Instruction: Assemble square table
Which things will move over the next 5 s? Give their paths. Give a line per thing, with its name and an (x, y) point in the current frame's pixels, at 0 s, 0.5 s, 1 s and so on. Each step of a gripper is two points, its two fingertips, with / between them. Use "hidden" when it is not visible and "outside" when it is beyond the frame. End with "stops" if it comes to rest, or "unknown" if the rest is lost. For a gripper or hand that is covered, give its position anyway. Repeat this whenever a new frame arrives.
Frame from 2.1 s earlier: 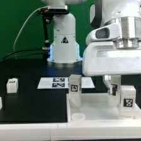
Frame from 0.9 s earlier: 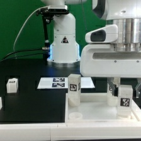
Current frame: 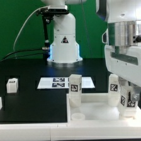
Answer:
gripper: (127, 96)/(133, 99) (123, 94)/outside (119, 96)/outside (123, 97)/(140, 96) (122, 96)/(135, 97) (119, 95)/(128, 98) (121, 94)/(122, 98) (122, 93)/(122, 100) (120, 94)/(139, 100) (115, 97)/outside (121, 97)/(132, 99)

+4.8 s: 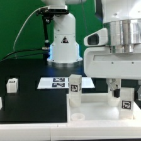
gripper: (120, 97)/(136, 99) (122, 96)/(130, 99) (128, 95)/(127, 99) (125, 94)/(138, 102) (119, 95)/outside (122, 98)/(139, 101) (127, 97)/(135, 101) (131, 98)/(132, 102) (126, 94)/(134, 101) (125, 91)/(139, 98) (115, 86)/(131, 92)

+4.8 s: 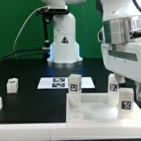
gripper: (124, 91)/(139, 98) (104, 79)/(120, 84) (90, 77)/(109, 80) (74, 76)/(96, 76) (53, 75)/(77, 75) (50, 75)/(76, 75) (34, 78)/(59, 78) (25, 78)/(48, 78) (23, 76)/(45, 76) (13, 78)/(34, 78) (7, 81)/(28, 79)

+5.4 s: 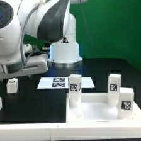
white table leg: (12, 85) (12, 85) (12, 85) (12, 85) hidden hidden hidden (31, 65) (40, 67) (49, 71) (60, 75)
gripper: (5, 82)/(26, 78) (6, 82)/(26, 79) (3, 82)/(23, 81) (3, 83)/(23, 83) (7, 85)/(20, 85) (14, 74)/(23, 74) (13, 70)/(22, 70) (25, 60)/(36, 59) (33, 64)/(44, 63) (31, 60)/(43, 61) (62, 63)/(74, 63)

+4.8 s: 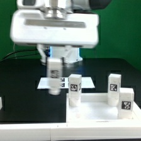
white table leg: (55, 76) (68, 74) (73, 80) (73, 87) (74, 90) (74, 97) (78, 100) (77, 101) (74, 101) (76, 102) (76, 102)
gripper: (49, 64)/(62, 65) (61, 64)/(73, 64) (66, 70)/(79, 70) (64, 74)/(77, 73) (67, 79)/(80, 79) (67, 86)/(80, 86) (72, 89)/(84, 89) (71, 90)/(84, 91) (65, 91)/(92, 92) (70, 93)/(99, 91) (61, 96)/(90, 95)

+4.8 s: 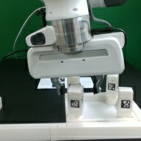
white table leg: (76, 102) (76, 102) (76, 102) (77, 101) (79, 101) (79, 101) (79, 102) (77, 102) (78, 102) stops
gripper: (65, 94)/(93, 93) (64, 96)/(87, 96) (69, 95)/(79, 97) (76, 94)/(79, 97) (78, 93)/(81, 98) (72, 94)/(91, 100) (71, 95)/(98, 97) (74, 96)/(83, 98) (82, 97)/(83, 101) (77, 97)/(87, 100) (66, 96)/(93, 98)

